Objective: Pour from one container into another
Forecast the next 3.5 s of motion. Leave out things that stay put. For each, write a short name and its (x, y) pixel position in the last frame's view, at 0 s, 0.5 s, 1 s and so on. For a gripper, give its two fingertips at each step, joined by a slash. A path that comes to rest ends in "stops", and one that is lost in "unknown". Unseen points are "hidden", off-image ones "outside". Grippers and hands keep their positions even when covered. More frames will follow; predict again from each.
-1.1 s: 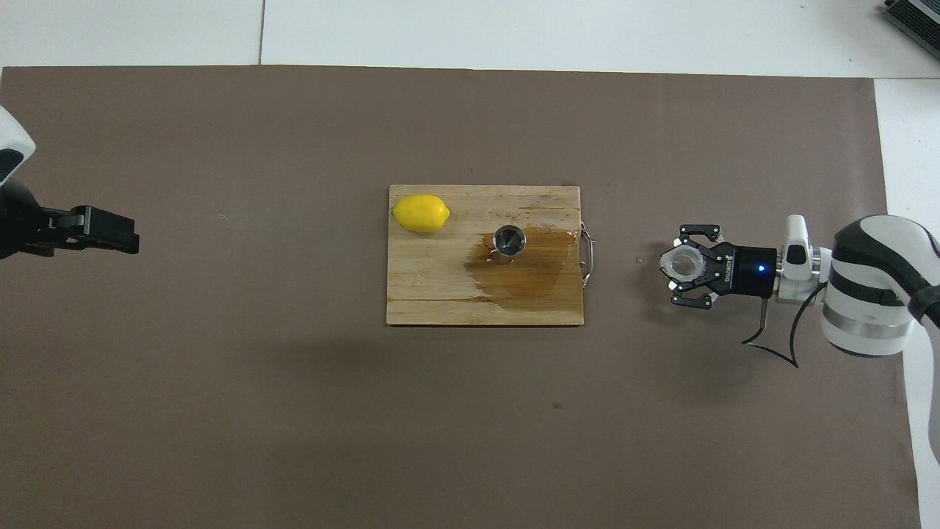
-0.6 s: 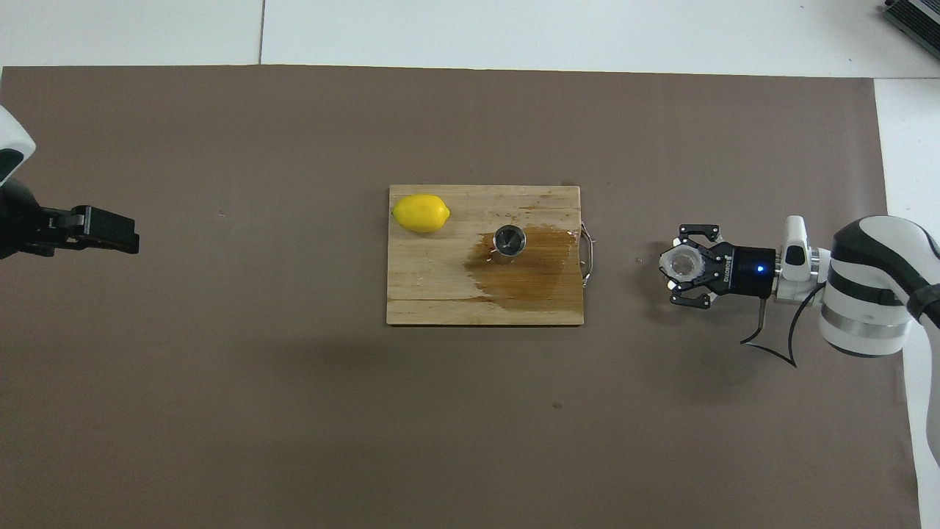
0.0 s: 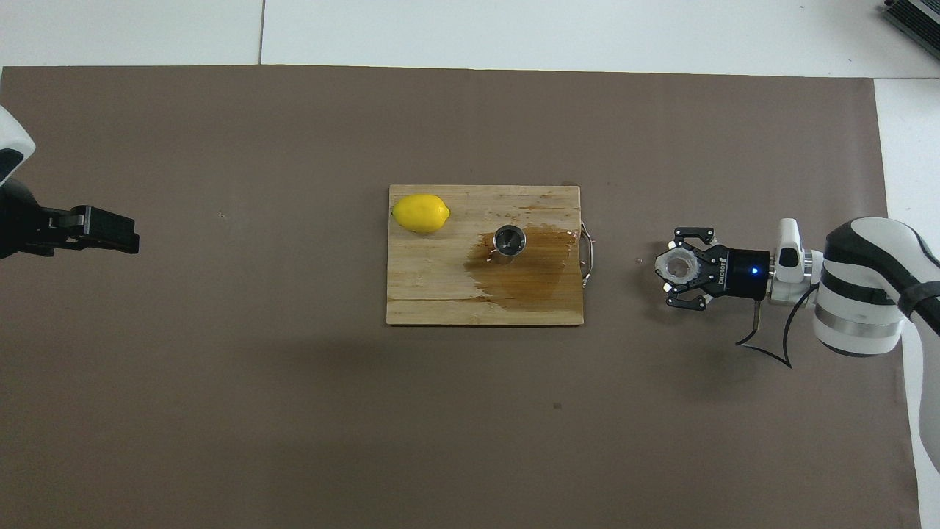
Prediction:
robot's right gripper: (645, 258)/(644, 269) (641, 261)/(640, 272) (656, 246)/(651, 284) (691, 245)/(686, 294) (749, 249)/(748, 300) (827, 243)/(819, 297) (806, 238)/(781, 279) (786, 241)/(734, 262)

